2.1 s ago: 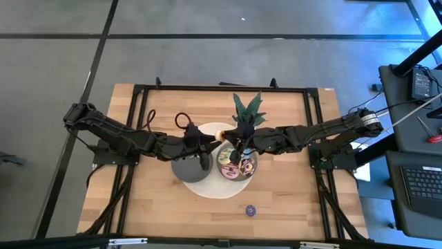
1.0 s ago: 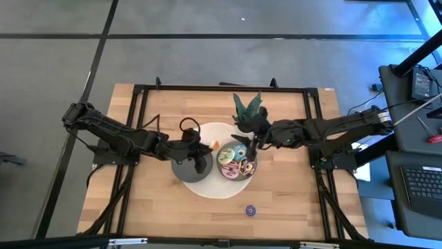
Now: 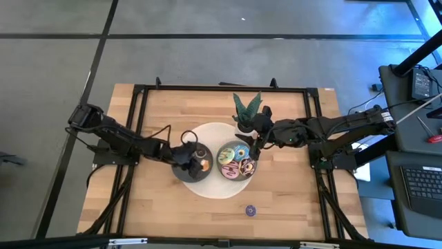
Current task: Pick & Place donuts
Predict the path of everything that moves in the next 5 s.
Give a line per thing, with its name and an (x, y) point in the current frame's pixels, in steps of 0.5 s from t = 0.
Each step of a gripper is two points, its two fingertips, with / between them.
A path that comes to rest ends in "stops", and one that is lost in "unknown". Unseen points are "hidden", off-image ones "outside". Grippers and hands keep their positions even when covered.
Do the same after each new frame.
small orange donut: (204, 165) (199, 164) (198, 163) (198, 163) (197, 165) (196, 167) (194, 170) stops
robot's left gripper: (205, 167)/(205, 168) (199, 167)/(199, 167) (198, 164)/(199, 165) (198, 165)/(200, 166) (196, 167)/(200, 169) (194, 175)/(197, 176) (196, 172)/(199, 173) (206, 151)/(208, 153) (206, 152)/(207, 154) (205, 154)/(206, 156) (204, 157)/(205, 160)
robot's right gripper: (236, 135)/(240, 124) (236, 135)/(240, 124) (236, 135)/(240, 124) (236, 135)/(240, 124) (237, 136)/(241, 125) (237, 136)/(241, 125) (241, 146)/(243, 136) (249, 176)/(249, 165) (254, 197)/(253, 189) (250, 210)/(248, 203) (251, 213)/(248, 206)

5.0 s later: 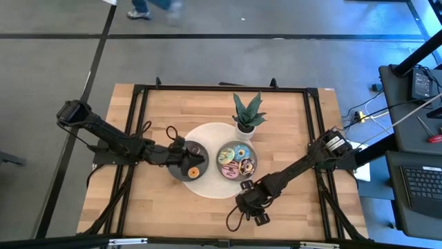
small purple donut: hidden hidden hidden hidden hidden (202, 136) (202, 136) (202, 137) (203, 140) (198, 153) (188, 166)
robot's left gripper: (204, 157)/(205, 160) (202, 161)/(203, 164) (200, 161)/(202, 164) (197, 148)/(199, 150) (196, 138)/(200, 140) (200, 141)/(204, 145) (198, 135)/(202, 137) (199, 135)/(201, 136) (200, 135)/(200, 135) (197, 155)/(197, 155) (185, 167)/(185, 167)
robot's right gripper: (251, 213)/(248, 206) (250, 209)/(249, 206) (234, 182)/(233, 180) (214, 138)/(214, 136) (208, 136)/(209, 134) (204, 135)/(205, 133) (203, 135)/(204, 133) (203, 135)/(204, 133) (204, 138)/(206, 132) (224, 130)/(227, 119) (226, 131)/(229, 120)

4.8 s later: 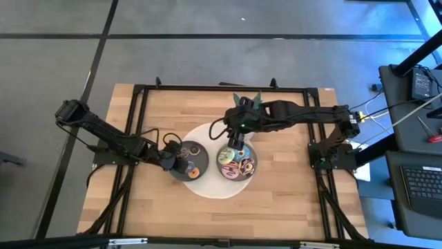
small purple donut: (189, 166) (186, 167) (183, 168) (181, 169) stops
robot's left gripper: (188, 166)/(188, 166) (182, 167)/(183, 167) (177, 165)/(178, 165) (179, 168)/(180, 168) (180, 170)/(181, 170) (179, 170)/(181, 171) (178, 170)/(182, 171) (176, 167)/(180, 168) (179, 155)/(182, 157) (182, 142)/(183, 145) (179, 134)/(179, 138)
robot's right gripper: (226, 130)/(229, 119) (227, 131)/(230, 120) (227, 132)/(231, 121) (227, 132)/(231, 121) (228, 132)/(231, 121) (228, 132)/(231, 121) (229, 132)/(232, 121) (231, 132)/(234, 121) (233, 137)/(236, 126) (254, 151)/(254, 139) (271, 151)/(269, 141)

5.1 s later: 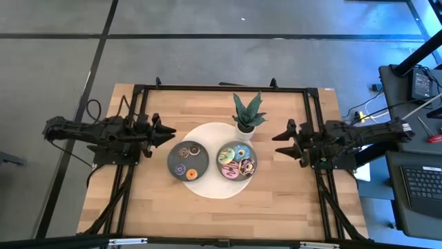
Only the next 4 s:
robot's left gripper: (177, 131)/(176, 136) (170, 124)/(170, 127) (174, 126)/(174, 130) stops
robot's right gripper: (275, 150)/(272, 140) (287, 142)/(284, 132) (282, 143)/(280, 133) (279, 146)/(277, 136) (277, 148)/(275, 139) stops

